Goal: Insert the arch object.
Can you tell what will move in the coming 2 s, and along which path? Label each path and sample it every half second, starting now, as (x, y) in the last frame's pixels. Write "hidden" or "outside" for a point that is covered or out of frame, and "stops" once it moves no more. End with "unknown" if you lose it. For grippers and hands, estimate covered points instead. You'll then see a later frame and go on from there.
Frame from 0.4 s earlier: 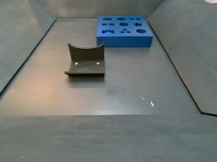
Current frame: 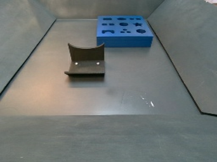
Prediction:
yellow arch block: hidden (112, 3) (111, 8) (110, 14) (110, 19)

